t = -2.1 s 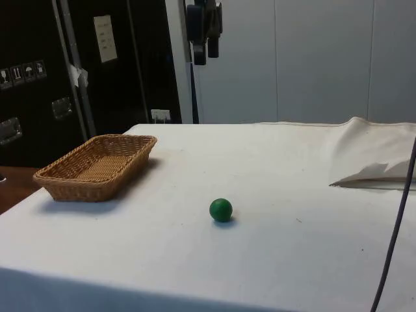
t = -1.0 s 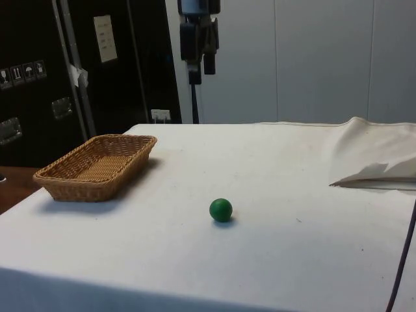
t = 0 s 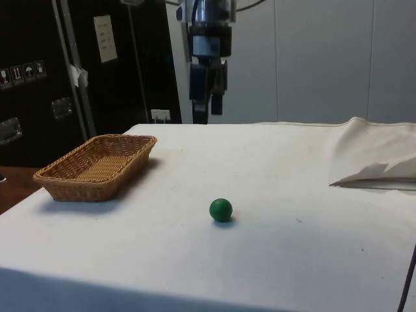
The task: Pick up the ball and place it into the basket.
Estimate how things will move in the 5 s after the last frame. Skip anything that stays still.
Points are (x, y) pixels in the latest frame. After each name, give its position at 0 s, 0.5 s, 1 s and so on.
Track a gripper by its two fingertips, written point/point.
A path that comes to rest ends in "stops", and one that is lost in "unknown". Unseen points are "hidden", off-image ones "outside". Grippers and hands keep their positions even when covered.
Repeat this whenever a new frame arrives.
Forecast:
green ball: (221, 210) (221, 210) (221, 210) (221, 210) (221, 210) (221, 210) (216, 202) (210, 193) (203, 183) (189, 154) (174, 126)
black robot gripper: (200, 122)/(216, 113) (203, 147)/(218, 136) (203, 176)/(218, 160) (209, 194)/(222, 176) (212, 216)/(224, 194) (213, 225)/(224, 204) (208, 217)/(219, 199) (203, 204)/(213, 190) (198, 192)/(206, 181) (182, 162)/(192, 153) (167, 133)/(178, 125)

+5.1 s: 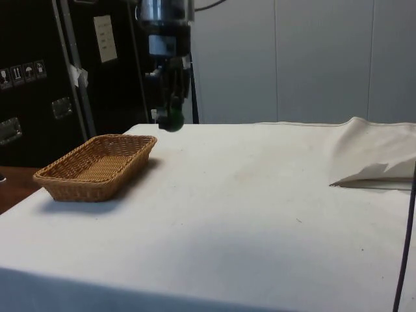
green ball: (172, 120) (157, 108) (143, 95) (129, 99) (117, 110) (108, 126) (99, 142) (106, 152) (112, 162) (116, 168) (116, 168)
black robot gripper: (164, 127)/(176, 120) (150, 113)/(162, 107) (136, 100)/(148, 95) (122, 105)/(134, 99) (110, 116)/(122, 110) (101, 132)/(112, 126) (94, 150)/(105, 142) (93, 157)/(107, 147) (91, 164)/(109, 152) (88, 160)/(108, 148) (81, 138)/(102, 131)

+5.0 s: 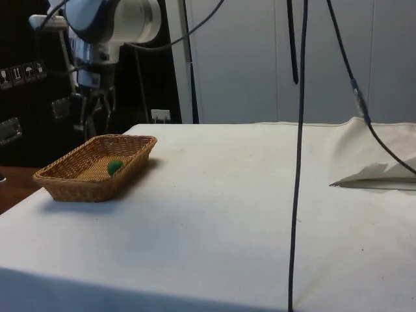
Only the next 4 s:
black robot gripper: (81, 138)/(102, 131) (84, 118)/(106, 112) (87, 98)/(111, 93) (98, 86)/(122, 83) (112, 77)/(135, 74) (129, 76)/(150, 73) (144, 80)/(164, 75) (162, 85)/(179, 76) (179, 83)/(194, 74)

